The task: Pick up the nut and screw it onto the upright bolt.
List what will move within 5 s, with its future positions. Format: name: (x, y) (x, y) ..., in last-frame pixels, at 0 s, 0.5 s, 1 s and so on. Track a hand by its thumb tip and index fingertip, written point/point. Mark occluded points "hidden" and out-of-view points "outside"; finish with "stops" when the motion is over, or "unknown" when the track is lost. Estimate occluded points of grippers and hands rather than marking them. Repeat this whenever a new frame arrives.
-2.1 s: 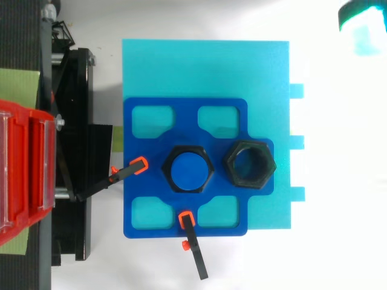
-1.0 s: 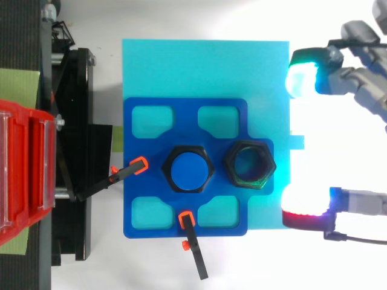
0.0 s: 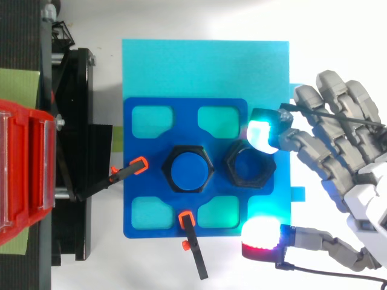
black hex nut: (250, 164) (248, 166) (248, 164) (249, 175) (250, 180) (250, 180) (250, 183) (253, 182) (256, 179) (260, 159) (251, 140)
five-fingered robot hand: (257, 228)/(261, 141) (252, 228)/(256, 141) (250, 223)/(253, 137) (250, 219)/(251, 135) (250, 219)/(250, 136) (250, 224)/(248, 141) (250, 221)/(250, 148) (253, 217)/(256, 149) (257, 216)/(261, 144) (263, 202)/(263, 114) (257, 189)/(251, 88)

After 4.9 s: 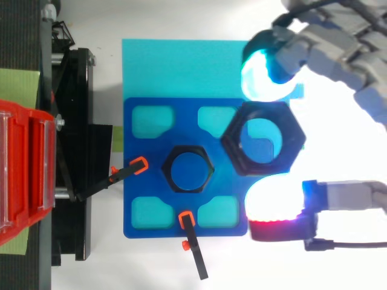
black hex nut: (263, 138) (202, 147) (196, 152) (193, 158) (191, 165) (190, 171) stops
five-fingered robot hand: (269, 188)/(264, 85) (210, 190)/(196, 101) (206, 192)/(189, 111) (203, 197)/(186, 118) (202, 203)/(184, 125) (200, 209)/(181, 132) (201, 208)/(181, 133) (202, 207)/(184, 130) (199, 205)/(172, 119) (196, 212)/(161, 119) (188, 232)/(150, 133)

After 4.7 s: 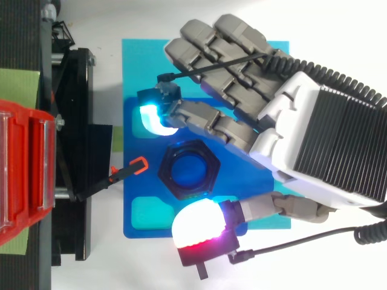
five-fingered robot hand: (194, 217)/(157, 123) (185, 241)/(146, 140) (182, 249)/(143, 148) (184, 246)/(145, 148) (185, 240)/(150, 145) (188, 228)/(158, 140) (193, 198)/(180, 126) (193, 185)/(177, 112) (188, 192)/(152, 101) (184, 222)/(136, 126) (184, 235)/(138, 140)

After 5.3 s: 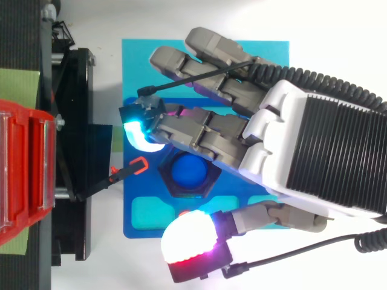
five-fingered robot hand: (185, 231)/(141, 139) (191, 228)/(154, 142) (196, 215)/(170, 141) (201, 195)/(189, 135) (203, 184)/(199, 132) (204, 173)/(190, 115) (202, 176)/(162, 95) (181, 236)/(126, 157) (184, 240)/(137, 168) (189, 213)/(152, 149) (194, 189)/(178, 135)

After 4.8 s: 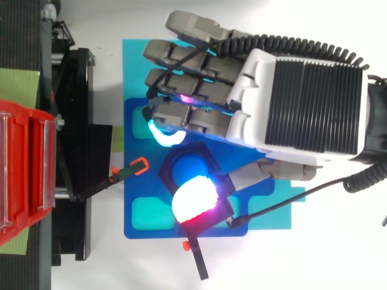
five-fingered robot hand: (192, 195)/(166, 135) (197, 181)/(196, 134) (203, 166)/(197, 121) (212, 158)/(181, 87) (205, 244)/(124, 153) (207, 271)/(116, 185) (211, 257)/(128, 177) (215, 251)/(137, 174) (218, 243)/(145, 170) (223, 211)/(165, 146) (229, 187)/(197, 134)

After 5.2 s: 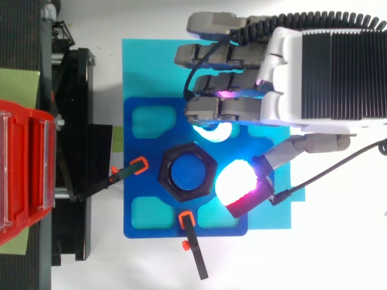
five-fingered robot hand: (231, 180)/(213, 132) (230, 172)/(186, 113) (234, 176)/(160, 108) (229, 215)/(149, 149) (222, 224)/(141, 160) (214, 210)/(153, 155) (215, 192)/(174, 139) (218, 165)/(185, 115) (221, 158)/(159, 105) (217, 181)/(149, 125) (216, 197)/(159, 141)

